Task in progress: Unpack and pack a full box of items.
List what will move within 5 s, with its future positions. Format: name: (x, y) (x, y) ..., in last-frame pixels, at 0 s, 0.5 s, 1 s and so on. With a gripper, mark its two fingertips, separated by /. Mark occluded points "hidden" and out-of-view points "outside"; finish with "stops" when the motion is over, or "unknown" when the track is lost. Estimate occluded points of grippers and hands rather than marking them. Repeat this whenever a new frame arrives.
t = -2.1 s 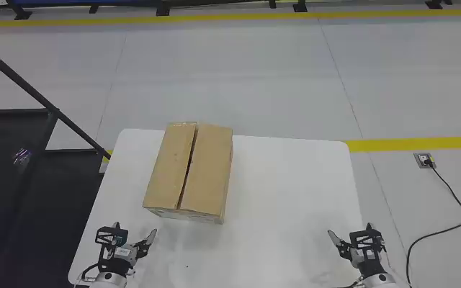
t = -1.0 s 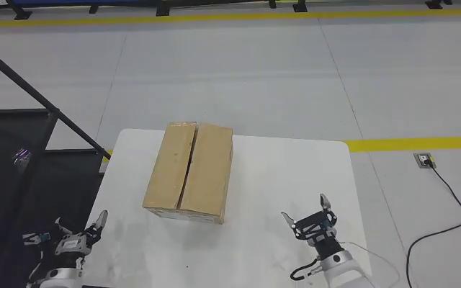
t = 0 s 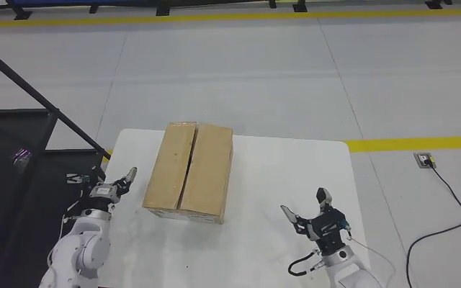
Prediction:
cardboard box: (190, 174) (193, 174) (196, 175) (199, 175) (200, 176) (210, 179) (211, 179) (215, 179) (220, 178) (226, 177) (232, 176)
robot's left gripper: (95, 169)/(138, 169) (104, 159)/(146, 160) (121, 145)/(160, 151) (135, 148)/(172, 156) (125, 171)/(164, 180) (140, 177)/(177, 192) (145, 181)/(181, 199) (152, 190)/(185, 213) (174, 189)/(206, 217) (198, 190)/(226, 224) (129, 183)/(165, 198)
robot's right gripper: (279, 209)/(323, 188) (283, 221)/(325, 199) (289, 217)/(331, 196) (288, 217)/(329, 196) (284, 216)/(324, 194) (281, 215)/(321, 191) (285, 214)/(326, 191) (289, 208)/(332, 185) (301, 210)/(347, 187) (297, 216)/(342, 192) (262, 239)/(302, 203)

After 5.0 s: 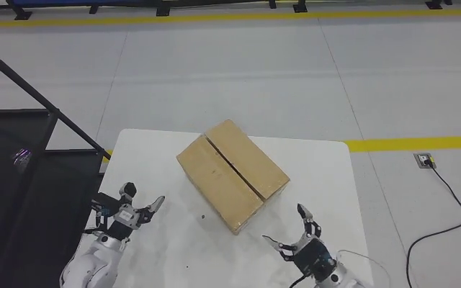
cardboard box: (232, 176) (232, 176) (232, 174) (235, 168) (238, 166) (238, 166) (241, 168) (244, 172) (248, 176) stops
robot's left gripper: (129, 183)/(165, 198) (111, 181)/(150, 184) (111, 181)/(150, 184) (111, 181)/(150, 184) (111, 181)/(150, 184) (120, 159)/(159, 163) (153, 140)/(188, 152) (169, 149)/(199, 168) (175, 165)/(204, 190) (146, 168)/(182, 180) (156, 159)/(191, 175)
robot's right gripper: (262, 239)/(302, 203) (225, 252)/(264, 220) (225, 228)/(265, 208) (239, 217)/(281, 198) (255, 208)/(300, 192) (254, 222)/(291, 188) (276, 225)/(313, 191) (276, 222)/(313, 187) (274, 221)/(309, 185) (277, 220)/(312, 185) (283, 203)/(315, 176)

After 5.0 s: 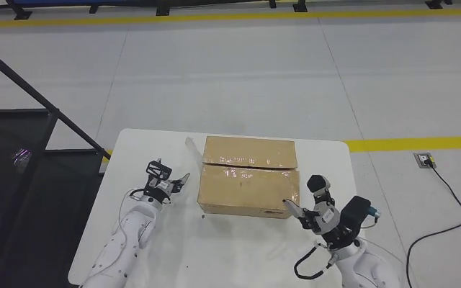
cardboard box: (249, 177) (249, 177) (249, 177) (249, 177) (249, 177) (244, 178) (230, 181) stops
clear tape strip: (194, 151) (193, 152) (184, 158) (174, 172) (174, 177) (172, 179) (163, 179) (161, 174) (158, 174) stops
robot's left gripper: (156, 159)/(191, 175) (172, 141)/(205, 160) (147, 147)/(184, 158) (133, 166)/(172, 173) (130, 175)/(170, 181) (133, 175)/(172, 183) (115, 177)/(157, 183) (112, 169)/(153, 177) (127, 172)/(162, 185) (110, 176)/(155, 183) (92, 178)/(143, 180)
robot's right gripper: (283, 203)/(315, 176) (299, 203)/(331, 181) (292, 199)/(322, 176) (282, 199)/(306, 175) (298, 176)/(317, 166) (286, 168)/(300, 166) (278, 178)/(288, 171) (282, 181)/(293, 171) (287, 181)/(297, 172) (278, 192)/(285, 177) (268, 199)/(272, 183)

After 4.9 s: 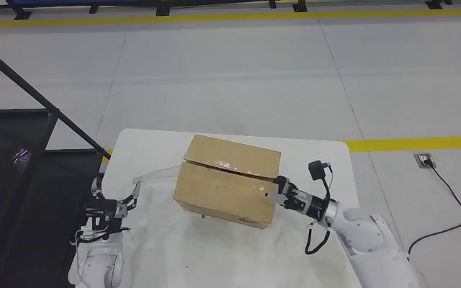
cardboard box: (228, 182) (226, 187) (224, 191) (223, 196) (223, 196) (223, 193) (225, 187) stops
robot's left gripper: (91, 179)/(142, 182) (92, 170)/(143, 177) (133, 179)/(172, 208) (147, 192)/(178, 226) (149, 193)/(179, 226) (150, 193)/(182, 226) (149, 193)/(181, 224) (150, 196)/(181, 228) (120, 189)/(161, 215) (132, 174)/(172, 192) (142, 174)/(180, 193)
robot's right gripper: (267, 196)/(275, 182) (272, 235)/(261, 204) (258, 287)/(255, 240) (255, 201)/(252, 191) (250, 195)/(250, 195) (264, 161)/(261, 176) (273, 118)/(267, 137) (266, 117)/(270, 137) (272, 111)/(270, 125) (246, 140)/(242, 150) (223, 156)/(229, 165)

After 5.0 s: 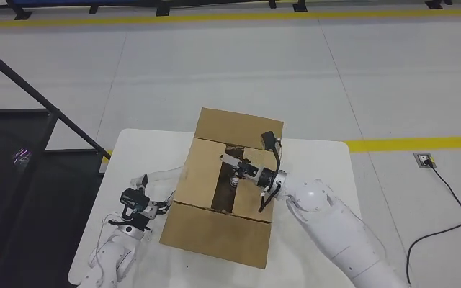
clear tape strip: (157, 176) (160, 181) (157, 182) (155, 182) (147, 183) stops
robot's left gripper: (142, 174)/(180, 193) (138, 179)/(177, 198) (136, 186)/(179, 210) (142, 181)/(186, 207) (100, 183)/(151, 195) (103, 188)/(148, 197) (81, 178)/(140, 190) (175, 159)/(218, 192) (194, 161)/(233, 194) (224, 179)/(251, 189) (243, 193)/(265, 196)
robot's right gripper: (223, 156)/(229, 165) (211, 160)/(228, 170) (207, 147)/(215, 162) (177, 151)/(187, 160) (187, 151)/(189, 157) (203, 151)/(202, 155) (233, 146)/(228, 148) (313, 161)/(287, 150) (314, 161)/(287, 150) (329, 153)/(312, 142) (338, 155)/(320, 144)

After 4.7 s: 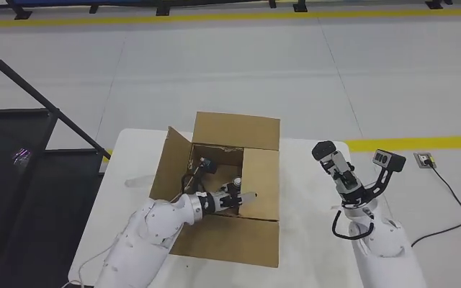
robot's left gripper: (234, 189)/(257, 195) (247, 187)/(268, 192) (269, 168)/(295, 181) (292, 177)/(325, 190) (298, 173)/(332, 184) (256, 140)/(287, 149) (240, 138)/(271, 146) (187, 135)/(206, 132) (134, 173)/(135, 171) (138, 176)/(136, 178) (139, 182)/(137, 183)
robot's right gripper: (337, 154)/(319, 144) (338, 154)/(320, 144) (385, 155)/(361, 140) (408, 162)/(382, 149) (420, 162)/(396, 145) (352, 147)/(350, 127) (340, 148)/(340, 127) (246, 169)/(271, 129) (235, 194)/(259, 158) (228, 199)/(252, 168) (229, 197)/(252, 170)

